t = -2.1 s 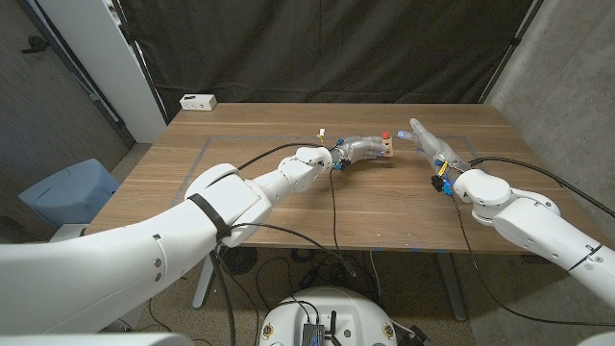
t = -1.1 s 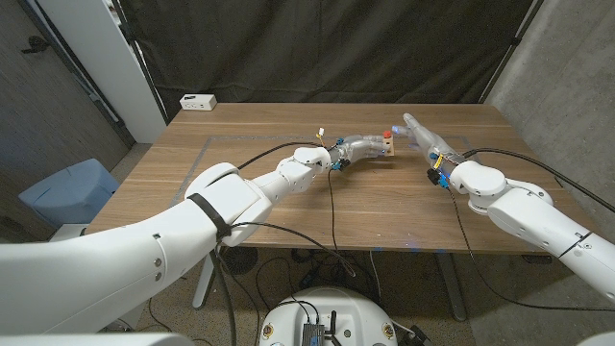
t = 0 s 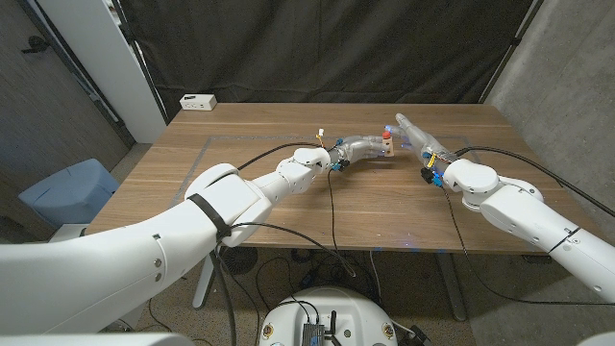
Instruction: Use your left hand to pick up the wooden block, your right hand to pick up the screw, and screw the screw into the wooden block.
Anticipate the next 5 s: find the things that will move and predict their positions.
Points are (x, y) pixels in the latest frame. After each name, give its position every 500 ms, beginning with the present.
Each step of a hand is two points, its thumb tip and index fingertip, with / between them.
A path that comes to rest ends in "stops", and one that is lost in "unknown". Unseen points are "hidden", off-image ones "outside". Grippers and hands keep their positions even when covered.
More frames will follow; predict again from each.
right robot hand: (386, 128)/(398, 115) (386, 128)/(397, 116) (386, 129)/(397, 118) (387, 129)/(398, 118) (388, 131)/(399, 119) (389, 131)/(400, 120) (389, 132)/(399, 120) (388, 134)/(399, 121) (386, 137)/(397, 123) stops

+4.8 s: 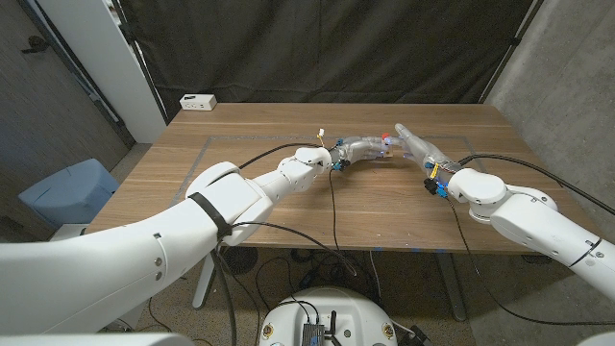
right robot hand: (385, 140)/(397, 125) (392, 139)/(404, 123) (396, 135)/(408, 121) (397, 131)/(410, 118) (396, 131)/(408, 116) (393, 130)/(406, 115) (390, 130)/(402, 116) stops

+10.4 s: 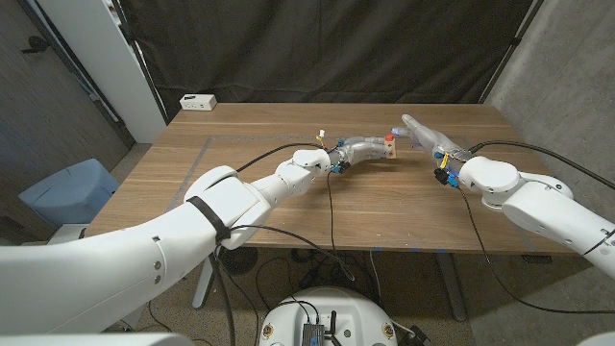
robot's right hand: (397, 122) (395, 121) (394, 123) (393, 124) (393, 125) (394, 125) (394, 127) (395, 129) (395, 130) stops

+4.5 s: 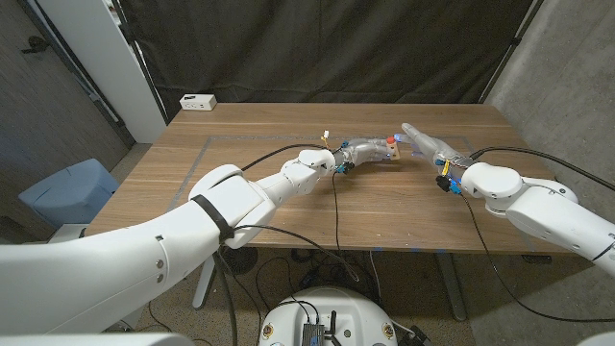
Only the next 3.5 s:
right robot hand: (395, 136)/(404, 125) (391, 141)/(400, 128) (387, 145)/(398, 130) (389, 145)/(400, 130) (392, 143)/(403, 128) (394, 138)/(406, 123) (397, 133)/(409, 118) (400, 130)/(411, 115)

